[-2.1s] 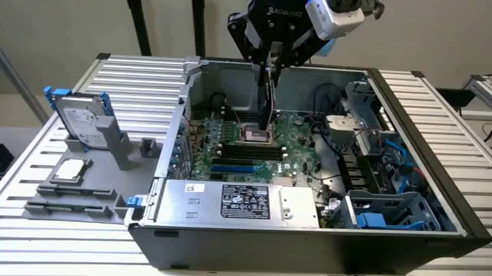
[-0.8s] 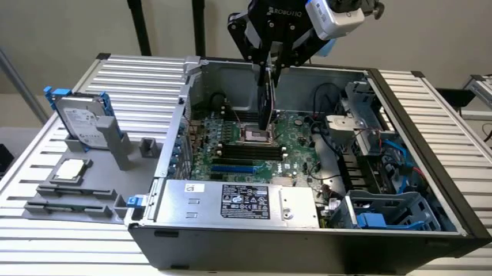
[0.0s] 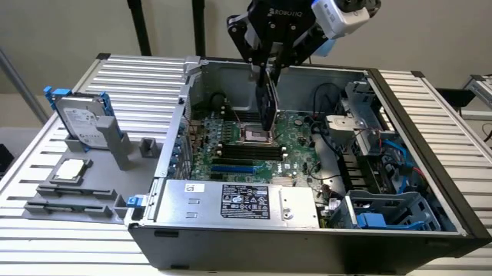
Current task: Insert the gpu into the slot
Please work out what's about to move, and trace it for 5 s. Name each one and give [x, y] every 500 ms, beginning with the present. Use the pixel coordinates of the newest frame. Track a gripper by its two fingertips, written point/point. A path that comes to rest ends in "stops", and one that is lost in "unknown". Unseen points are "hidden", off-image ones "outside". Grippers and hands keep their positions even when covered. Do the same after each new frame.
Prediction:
gripper: [270, 83]/[260, 82] [269, 83]/[259, 83] [268, 84]/[259, 84] [268, 85]/[258, 86] [268, 86]/[259, 88] [268, 88]/[260, 91] [268, 90]/[260, 93] [268, 91]/[261, 95] [268, 93]/[261, 97] [267, 95]/[261, 100] [266, 97]/[261, 102]

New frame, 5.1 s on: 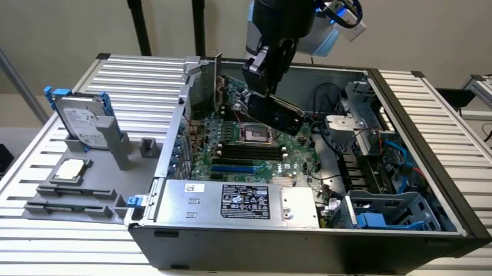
graphics card: [258, 103] [257, 106] [256, 108] [255, 111] [254, 113] [253, 116] [251, 120] [244, 124] [241, 129] [238, 133] [237, 136]
gripper: [265, 97]/[261, 103] [264, 100]/[261, 105] [263, 102]/[260, 107] [262, 104]/[260, 110] [261, 106]/[260, 112] [260, 108]/[259, 115] [257, 111]/[258, 118] [250, 115]/[250, 121] [249, 120]/[249, 127] [246, 124]/[246, 131] [243, 128]/[243, 135]

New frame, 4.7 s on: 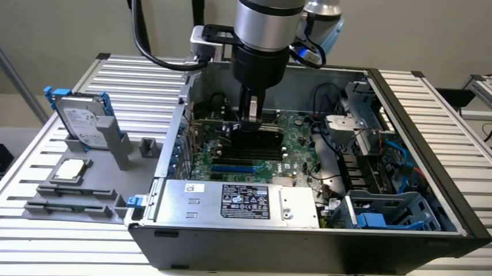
graphics card: [238, 134] [236, 137] [235, 140] [234, 143] [233, 146] [232, 150] [231, 152] stops
gripper: [245, 126]/[245, 133] [242, 129]/[242, 136] [240, 133]/[240, 139] [240, 136]/[239, 143] [239, 139]/[239, 146] [238, 142]/[238, 149] [238, 145]/[237, 151] stops

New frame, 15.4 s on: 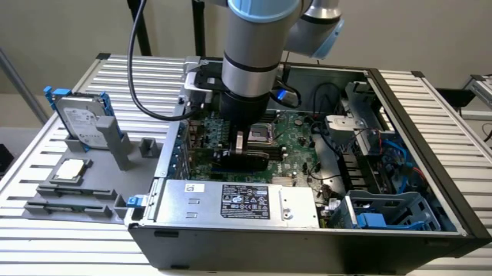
gripper: [234, 151]/[234, 158] [233, 152]/[233, 159] [233, 153]/[233, 159] [233, 153]/[233, 160] [233, 149]/[233, 158] [234, 140]/[233, 152] [232, 135]/[231, 147] [225, 139]/[225, 142] [217, 140]/[217, 140] [210, 139]/[210, 140] [203, 139]/[203, 139]

